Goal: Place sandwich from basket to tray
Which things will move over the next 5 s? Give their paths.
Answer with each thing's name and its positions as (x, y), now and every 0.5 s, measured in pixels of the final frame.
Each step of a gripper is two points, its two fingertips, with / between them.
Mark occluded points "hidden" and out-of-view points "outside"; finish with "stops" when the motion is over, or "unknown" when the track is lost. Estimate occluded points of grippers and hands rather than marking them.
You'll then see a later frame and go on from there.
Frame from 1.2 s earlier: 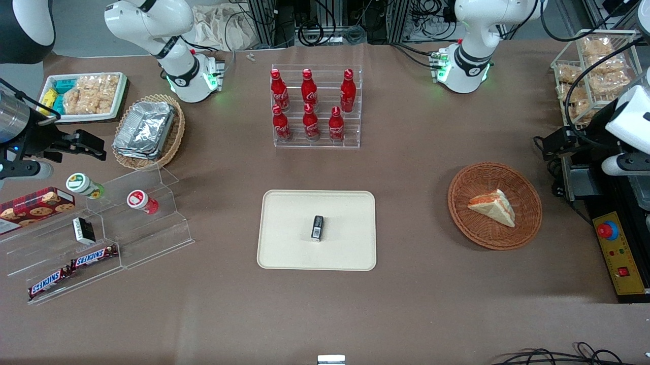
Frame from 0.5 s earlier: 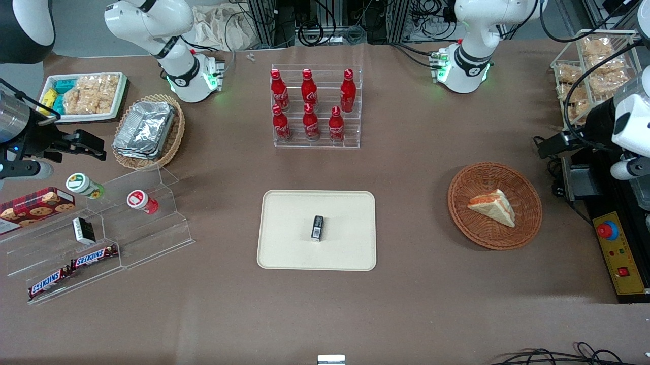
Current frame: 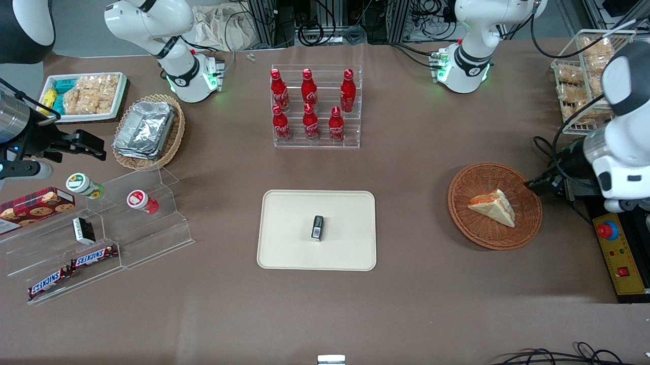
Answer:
triangular sandwich: (494, 207) (494, 207) (494, 207) (492, 205) (486, 198) (474, 192) (407, 196) (366, 215) (362, 225) (361, 232) (363, 231)
gripper: (534, 191)/(556, 165) (512, 212)/(520, 184) (497, 217)/(502, 190) (492, 212)/(496, 193) (497, 204)/(502, 196) (477, 185)/(484, 183) (405, 179)/(412, 179) (367, 204)/(373, 204) (359, 224)/(372, 225) (367, 237)/(398, 230) (438, 192)/(475, 187)

